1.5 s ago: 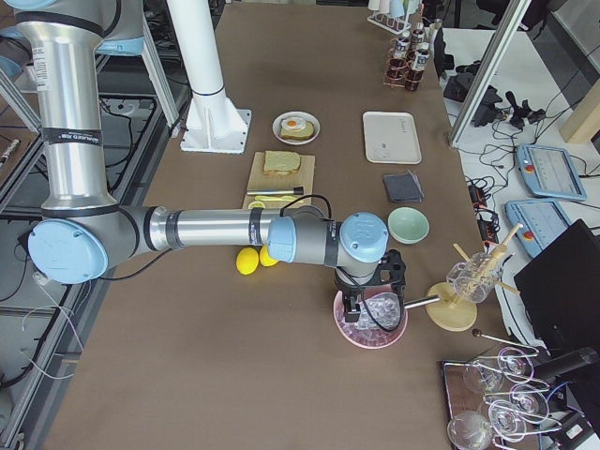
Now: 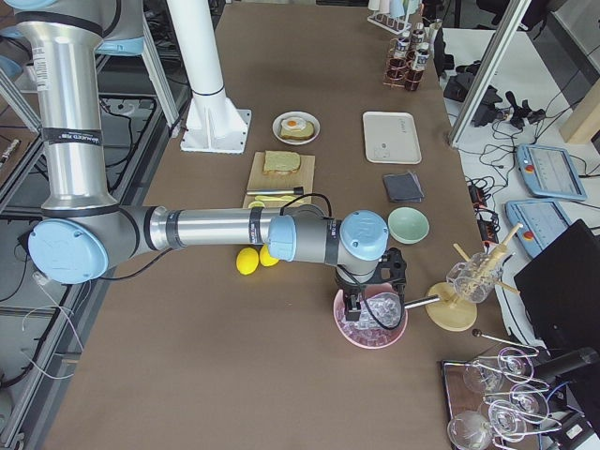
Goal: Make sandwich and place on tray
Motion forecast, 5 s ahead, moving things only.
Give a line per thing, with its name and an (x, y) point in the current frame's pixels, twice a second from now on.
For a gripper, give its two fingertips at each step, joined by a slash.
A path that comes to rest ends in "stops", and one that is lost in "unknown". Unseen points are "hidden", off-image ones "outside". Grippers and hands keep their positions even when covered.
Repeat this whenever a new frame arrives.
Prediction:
robot's left gripper: outside outside outside outside outside outside outside outside outside (346, 6)/(342, 10) (348, 27)/(347, 30)
robot's right gripper: (345, 277)/(348, 311) (345, 277)/(348, 312) (345, 277)/(348, 311) (345, 277)/(348, 311) (345, 276)/(348, 311) (345, 275)/(349, 310) (347, 274)/(351, 309) (349, 272)/(353, 307) (353, 266)/(359, 300) (359, 252)/(367, 284) (367, 224)/(372, 254)

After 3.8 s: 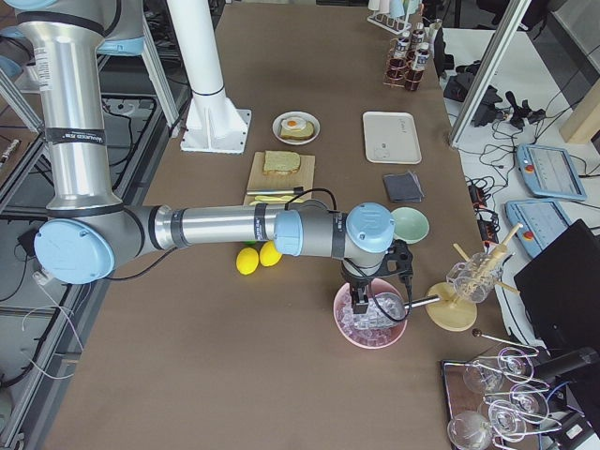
robot's left gripper: outside outside/(341, 2) (347, 19)/(346, 23) (349, 36)/(348, 38) (345, 49)/(346, 52) (343, 54)/(344, 56) stops
robot's right gripper: (351, 270)/(355, 304) (356, 257)/(364, 291) (365, 236)/(372, 267) (364, 202)/(366, 230) (347, 174)/(348, 200) (320, 157)/(319, 181) (298, 149)/(297, 172) (289, 149)/(288, 171) (284, 154)/(284, 174) (283, 158)/(282, 174) (283, 164)/(282, 174)

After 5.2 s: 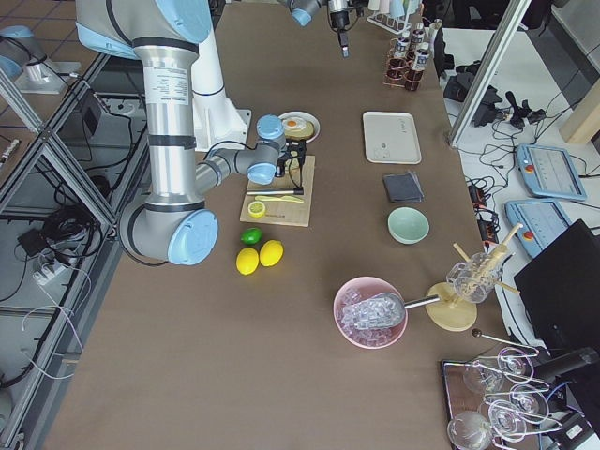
plain bread slice: (281, 162) (282, 154) (285, 145) (290, 136) (295, 127) (296, 125) (296, 126) hidden hidden hidden hidden
robot's left gripper: (342, 54)/(344, 57) (342, 55)/(344, 57) (342, 55)/(344, 58) (343, 56)/(345, 59) (343, 56)/(345, 59) (343, 56)/(345, 60) (344, 57)/(346, 60) (342, 64)/(343, 67) (330, 81)/(330, 84) (311, 99)/(311, 102) (300, 110)/(300, 112)
robot's right gripper: (283, 166)/(282, 174) (284, 164)/(283, 166) (286, 143)/(286, 145) (294, 122)/(294, 124) (299, 123)/(299, 124) (300, 128)/(299, 130) (300, 120)/(299, 133) (310, 110)/(306, 131) (325, 109)/(320, 131) (332, 114)/(326, 137) (332, 118)/(326, 141)

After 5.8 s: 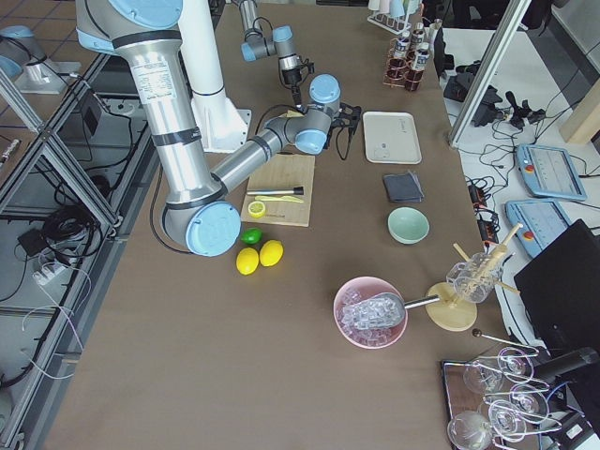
plain bread slice: (296, 123) (296, 123) (296, 123) (303, 115) (316, 106) (338, 104) (358, 109) (378, 115) (391, 119) (391, 122) (392, 125)
white plate with bread and fried egg: (296, 127) (296, 127) (296, 127) (303, 121) (315, 112) (335, 109) (354, 115) (374, 121) (387, 126) (388, 129) (389, 132)
robot's left gripper: (299, 111)/(299, 113) (299, 113)/(299, 115) (299, 114)/(299, 115) (302, 110)/(302, 110) (318, 102)/(318, 102) (338, 100)/(338, 100) (356, 103)/(356, 103) (369, 108)/(369, 108) (376, 112)/(377, 112) stops
robot's right gripper: (332, 122)/(326, 145) (333, 123)/(326, 146) (333, 123)/(327, 146) (333, 123)/(327, 145) (332, 117)/(326, 141) (334, 111)/(329, 135) (338, 110)/(334, 135) (341, 112)/(338, 136) stops

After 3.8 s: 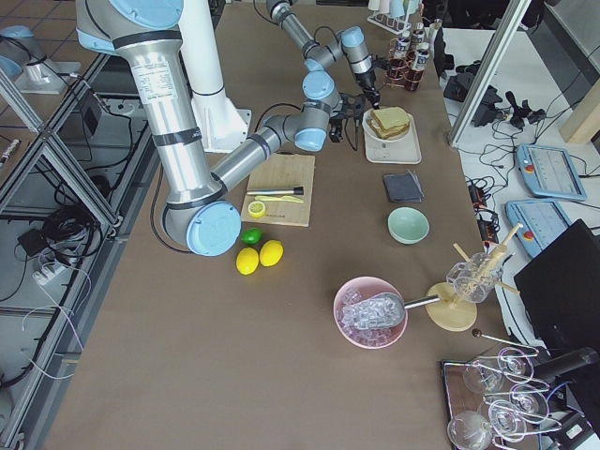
robot's left gripper: (374, 110)/(374, 110) (377, 114)/(377, 115) (377, 116)/(377, 116) (375, 112)/(381, 116) (377, 100)/(383, 104) (369, 78)/(376, 83) (358, 59)/(364, 65) (357, 28)/(362, 35) outside/(356, 3) outside outside
robot's right gripper: (343, 113)/(340, 137) (344, 114)/(341, 138) (345, 115)/(341, 139) (345, 115)/(341, 139) (345, 114)/(342, 138) (350, 118)/(347, 142) (359, 128)/(357, 152) (364, 159)/(362, 184) (353, 214)/(358, 241) (328, 267)/(335, 300) (318, 280)/(322, 315)

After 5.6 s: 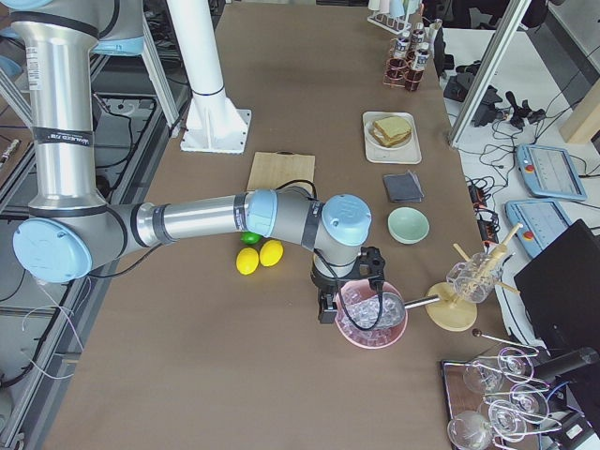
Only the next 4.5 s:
robot's right gripper: (320, 282)/(323, 317) (323, 292)/(327, 328) (325, 296)/(330, 331) stops

